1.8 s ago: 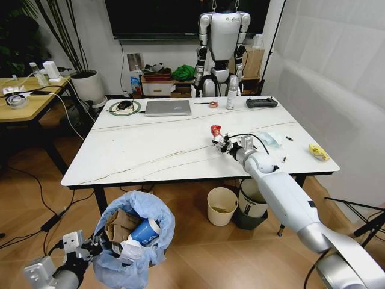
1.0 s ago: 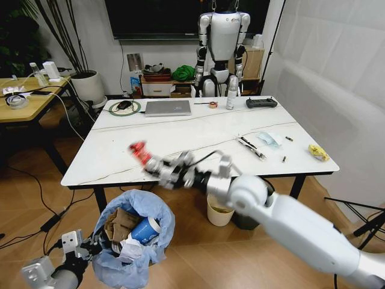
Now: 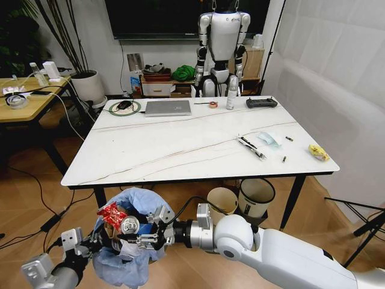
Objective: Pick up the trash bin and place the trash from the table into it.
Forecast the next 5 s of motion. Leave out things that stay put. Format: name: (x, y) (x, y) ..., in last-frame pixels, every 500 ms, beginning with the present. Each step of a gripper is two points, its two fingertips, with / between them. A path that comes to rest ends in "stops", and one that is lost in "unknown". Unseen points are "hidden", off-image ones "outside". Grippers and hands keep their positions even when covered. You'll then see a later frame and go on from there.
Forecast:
crushed red soda can: (118, 219) (137, 229) (135, 233) (137, 233) stops
crumpled yellow wrapper: (319, 152) (319, 152) (319, 152) (319, 152) (319, 152) (319, 152) (319, 152) (317, 153) (312, 153) (302, 153) (292, 153)
small black and copper battery: (284, 159) (284, 159) (284, 159) (284, 159) (284, 159) (284, 159) (284, 159) (282, 159) (278, 160) (266, 160) (256, 160)
small black and gold battery: (289, 138) (289, 138) (289, 138) (289, 138) (289, 138) (289, 138) (289, 138) (288, 139) (284, 139) (274, 139) (265, 139)
light blue face mask: (269, 139) (269, 139) (269, 139) (269, 139) (269, 139) (269, 139) (269, 139) (268, 139) (264, 140) (254, 139) (245, 139)
robot's left gripper: (102, 226)/(102, 226) (103, 226)/(103, 226) (105, 227)/(105, 227) (107, 225)/(107, 225) (107, 225)/(107, 225) (107, 227)/(107, 227) (108, 226)/(108, 226) stops
robot's right gripper: (130, 224)/(123, 236) (137, 214)/(124, 237) (152, 178)/(135, 199) (204, 141)/(186, 149) (266, 147)/(246, 147) (291, 176)/(271, 174) (296, 188)/(276, 184) (297, 187)/(277, 183) stops

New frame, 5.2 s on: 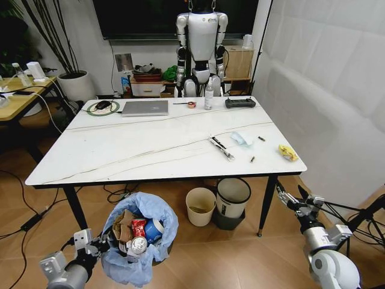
crumpled yellow wrapper: (288, 153) (279, 153) (269, 152) (262, 152) (263, 152) (263, 152) (262, 152) (263, 152) (240, 149) (178, 168) (132, 219)
small black and copper battery: (253, 160) (242, 160) (233, 160) (227, 160) (227, 160) (227, 160) (227, 160) (227, 160) hidden (227, 160) (227, 160)
small black and gold battery: (262, 138) (253, 138) (244, 138) (239, 138) stops
light blue face mask: (242, 139) (233, 139) (224, 139) (219, 139) stops
robot's right gripper: (298, 187)/(279, 182) (297, 186)/(278, 182) (296, 187)/(278, 183) (289, 176)/(270, 174) (269, 152)/(250, 153) (269, 151)/(252, 152) (270, 154)/(255, 155) (266, 156)/(260, 156) (251, 150)/(251, 150) (169, 183)/(169, 184) (131, 233)/(131, 233)

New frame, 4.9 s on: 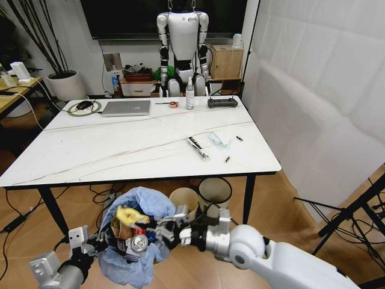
crumpled yellow wrapper: (132, 217) (135, 226) (136, 232) (137, 232) (137, 230) (136, 229) (136, 229) stops
small black and copper battery: (227, 160) (227, 160) (227, 160) hidden hidden (227, 160) (226, 159) (225, 159) (196, 159) (153, 192) hidden
robot's right gripper: (137, 227)/(137, 227) (139, 226)/(136, 231) (152, 201)/(141, 220) (199, 141)/(180, 146) (222, 154)/(204, 157) (234, 156)/(216, 158) (233, 160)/(224, 161) (228, 162)/(228, 162) (204, 150)/(204, 150) (150, 201)/(150, 201) (152, 209)/(149, 214)

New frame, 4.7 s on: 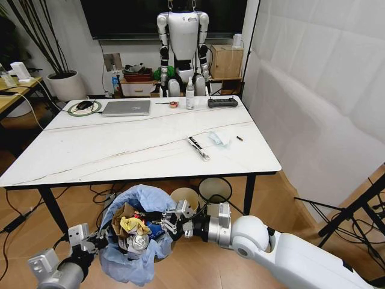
robot's right gripper: (147, 217)/(146, 217) (155, 205)/(148, 216) (212, 127)/(195, 131) (243, 133)/(226, 135) (243, 135)/(227, 137) (250, 136)/(234, 138) (248, 138)/(232, 140) (246, 138)/(231, 139) (248, 140)/(233, 141) stops

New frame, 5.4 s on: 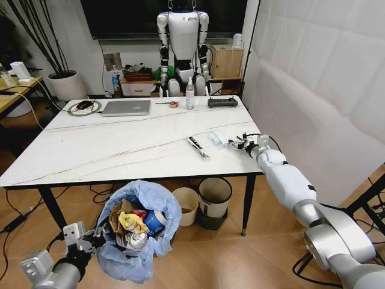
small black and gold battery: (240, 138) (238, 138) (237, 138) (234, 131) (219, 124) (179, 132) (148, 172) hidden hidden hidden hidden
robot's right gripper: (244, 140)/(230, 142) (241, 141)/(236, 141) (238, 142)/(237, 142) (237, 132)/(236, 132) (223, 128)/(223, 128) (182, 133)/(182, 133) (142, 190)/(142, 191) (144, 202)/(142, 206) (159, 179)/(147, 193) (216, 148)/(198, 153) (227, 141)/(209, 145)

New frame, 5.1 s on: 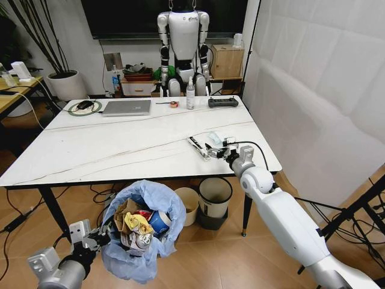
light blue face mask: (220, 139) (220, 139) (220, 139) (218, 139) (219, 138) (219, 138) (219, 137) (220, 137) (222, 134) (211, 134) (159, 158)
robot's right gripper: (227, 141)/(209, 145) (216, 144)/(199, 147) (218, 143)/(201, 146) (228, 143)/(212, 146) (232, 139)/(215, 140) (234, 138)/(218, 140) (233, 136)/(222, 138) (229, 137)/(227, 138) (230, 138)/(230, 138) (227, 125)/(227, 125) (161, 169)/(161, 169)

